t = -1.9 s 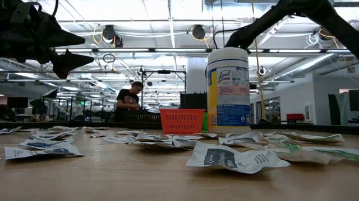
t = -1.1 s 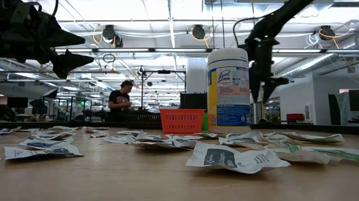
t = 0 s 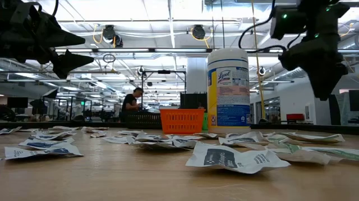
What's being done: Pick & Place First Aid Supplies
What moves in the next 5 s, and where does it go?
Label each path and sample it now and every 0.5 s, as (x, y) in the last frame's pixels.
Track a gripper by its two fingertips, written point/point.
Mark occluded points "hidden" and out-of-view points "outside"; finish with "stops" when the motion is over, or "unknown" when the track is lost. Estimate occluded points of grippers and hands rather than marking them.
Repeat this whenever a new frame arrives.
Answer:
white and green wipe packet: hidden hidden hidden hidden hidden hidden hidden (329, 95) (300, 99) (285, 100) (270, 100)
robot's right gripper: (319, 100)/(325, 103) outside outside outside outside outside outside outside (313, 104)/(313, 104) (296, 103)/(296, 103) (278, 104)/(278, 104)

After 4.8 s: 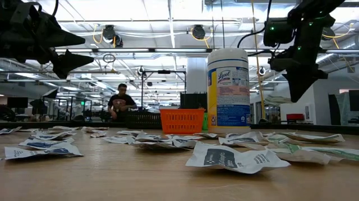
white and green wipe packet: (279, 100) (257, 99) hidden hidden hidden hidden hidden hidden hidden hidden hidden
robot's right gripper: (292, 103)/(292, 103) (261, 103)/(261, 103) (241, 104)/(241, 104) (234, 110)/(235, 110) (235, 105)/(240, 107) (252, 101)/(258, 103) (278, 112)/(286, 112) (293, 116)/(303, 117) (319, 114)/(330, 115) outside outside

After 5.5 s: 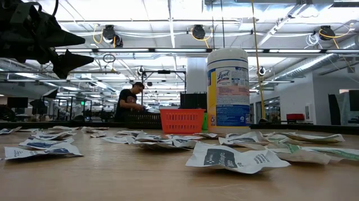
robot's right gripper: outside outside outside outside outside outside (341, 88)/(341, 88) (310, 96)/(310, 96) (313, 96)/(313, 96) (334, 88)/(334, 88) (318, 96)/(318, 96)

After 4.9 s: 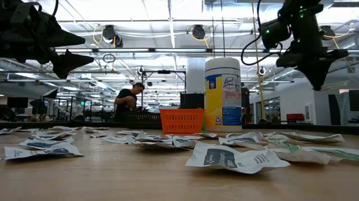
white and green wipe packet: (329, 87) (313, 97) (298, 100) (275, 97) (250, 96) hidden hidden hidden hidden hidden hidden
robot's right gripper: (322, 93)/(322, 93) (307, 107)/(307, 107) (302, 105)/(302, 105) (273, 98)/(273, 98) (238, 105)/(238, 105) (227, 111)/(228, 112) (223, 108)/(230, 110) (249, 104)/(255, 104) (269, 105)/(276, 104) (290, 106)/(298, 106) (295, 98)/(302, 98)

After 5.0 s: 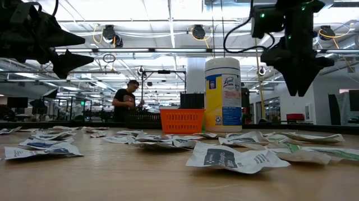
white and green wipe packet: (313, 138) (313, 138) (313, 138) (313, 138) (313, 138) (311, 137) (324, 116) (326, 94) (313, 90) (297, 91) (282, 92)
robot's right gripper: (295, 98)/(302, 98) (311, 99)/(319, 100) (310, 100)/(317, 102) (301, 109)/(305, 112) (321, 145)/(323, 144) (326, 154)/(326, 153) (333, 127)/(333, 127) (341, 94)/(341, 94) (315, 96)/(315, 96) (299, 92)/(299, 92) (288, 95)/(288, 95)

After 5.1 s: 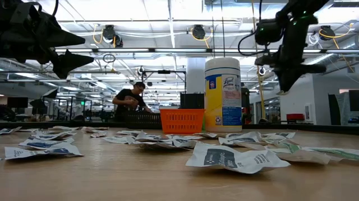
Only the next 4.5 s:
white and green wipe packet: (279, 93) (262, 102) (248, 101) hidden hidden hidden hidden hidden hidden hidden
robot's right gripper: (281, 97)/(281, 97) (264, 107)/(264, 107) (249, 105)/(249, 105) (230, 112)/(230, 112) (228, 111)/(233, 113) (239, 103)/(245, 104) (267, 107)/(274, 107) (290, 114)/(297, 114) (287, 112)/(294, 112) (307, 109)/(314, 110)

